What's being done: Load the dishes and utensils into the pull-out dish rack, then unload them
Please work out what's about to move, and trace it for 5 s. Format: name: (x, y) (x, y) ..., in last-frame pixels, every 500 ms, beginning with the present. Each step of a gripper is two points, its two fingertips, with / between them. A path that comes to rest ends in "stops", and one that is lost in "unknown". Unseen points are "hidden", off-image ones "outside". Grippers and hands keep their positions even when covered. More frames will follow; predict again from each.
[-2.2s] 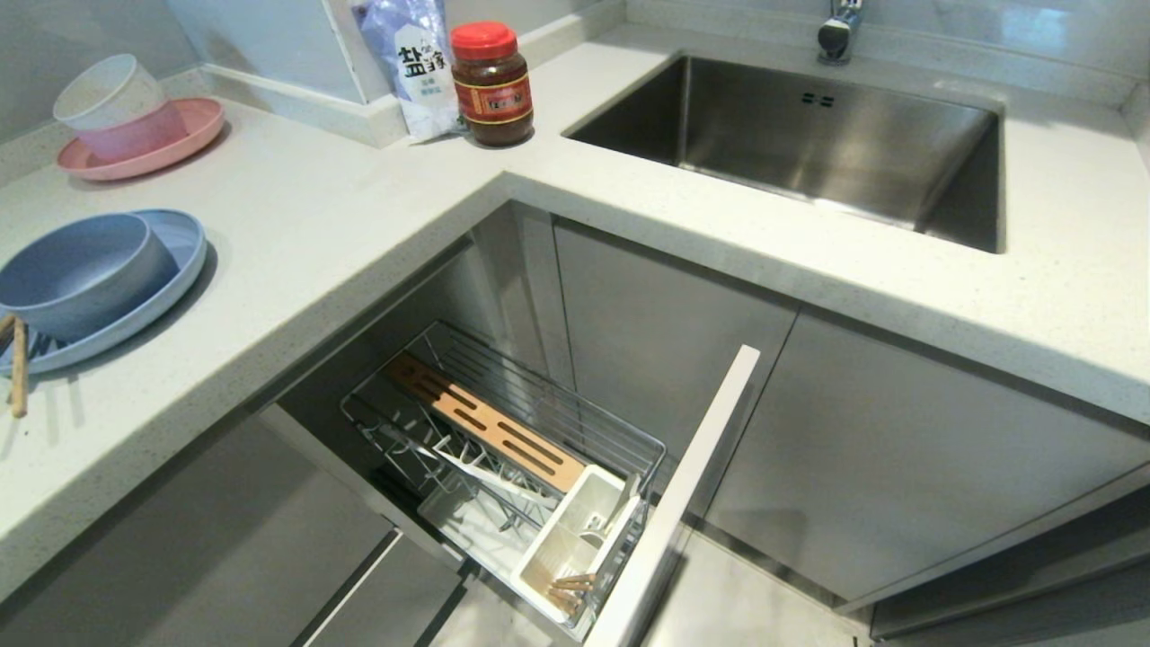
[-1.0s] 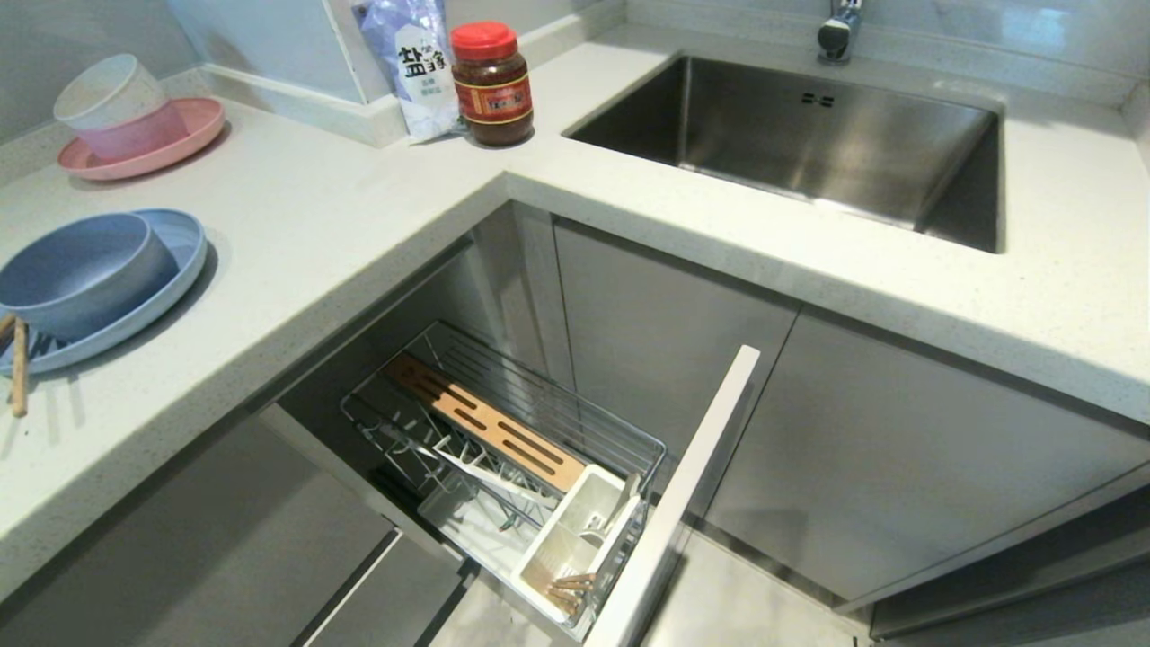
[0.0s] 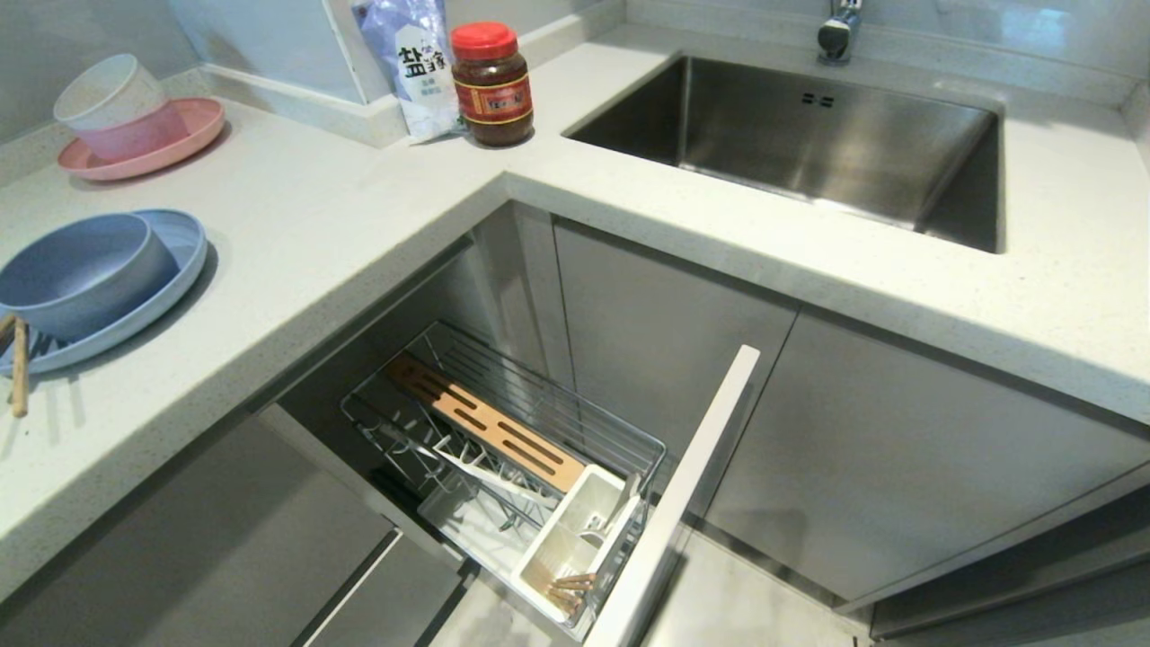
pull-out dish rack with grey front: (553, 498) (555, 502) (557, 514) (557, 526) (557, 537) (558, 546) stops
robot's left gripper: outside outside outside outside outside outside outside outside outside (380, 181)/(381, 180) (590, 420)/(592, 420)

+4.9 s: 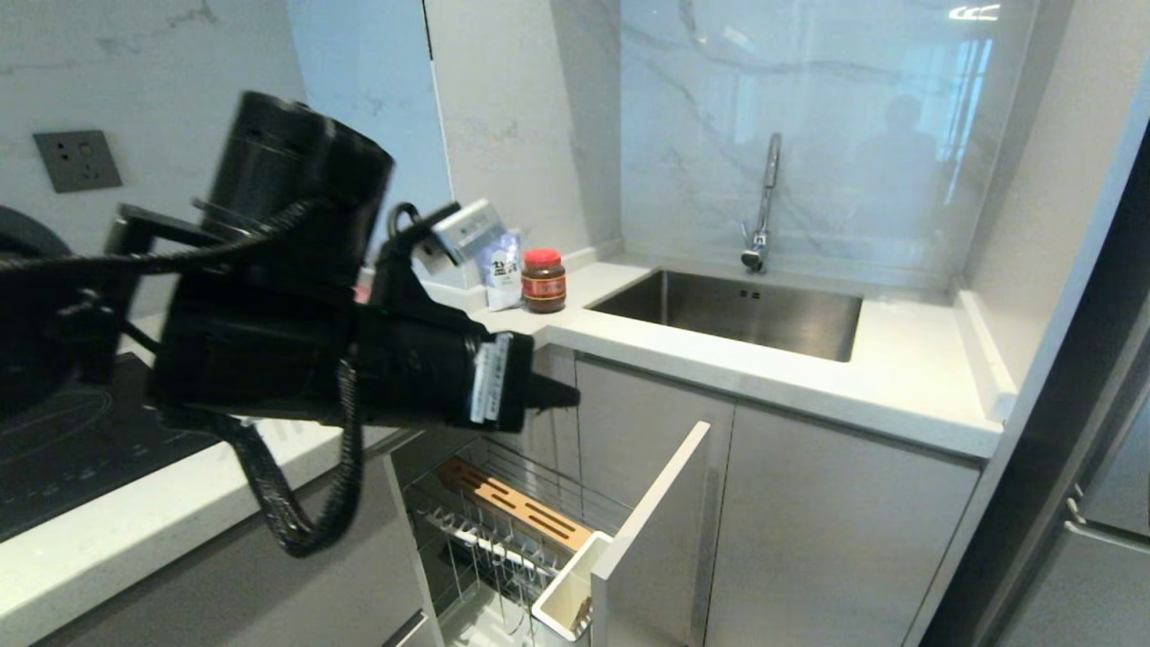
pull-out dish rack with grey front: (559, 552) (559, 552) (559, 552) (559, 552) (557, 552) (544, 546) (533, 541) (512, 529) (489, 516) (469, 505) (457, 498)
robot's left gripper: (576, 397)/(578, 397) (627, 511)/(629, 512) (634, 550)/(635, 551) (630, 567)/(631, 568) (627, 572)/(628, 573) (608, 553)/(610, 554) (593, 530)/(595, 531) (565, 504)/(566, 504) (518, 468)/(519, 469) (483, 451)/(484, 451) (459, 441)/(460, 441)

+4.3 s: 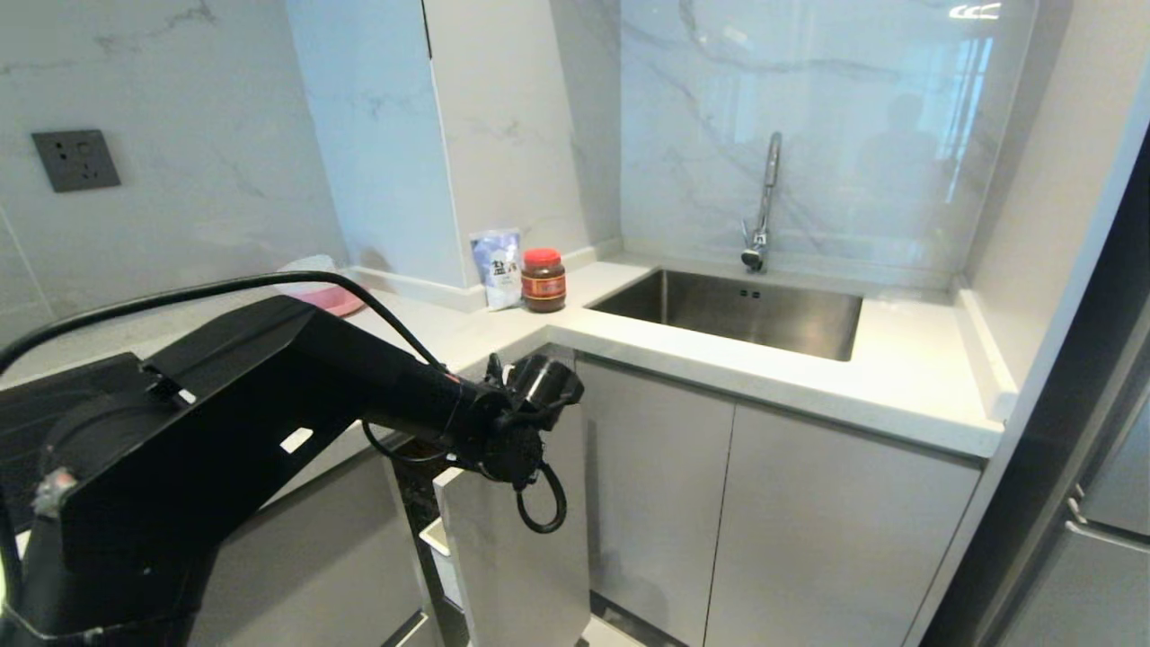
pull-out dish rack with grey front: (473, 507) (461, 500) (450, 493) (441, 488) stops
robot's left gripper: (490, 454)/(491, 454) (464, 442)/(465, 443) (455, 442)/(456, 442) (443, 439)/(444, 439) (450, 437)/(452, 438) (450, 377)/(451, 378) (414, 296)/(415, 296) (125, 185)/(127, 185) outside outside outside

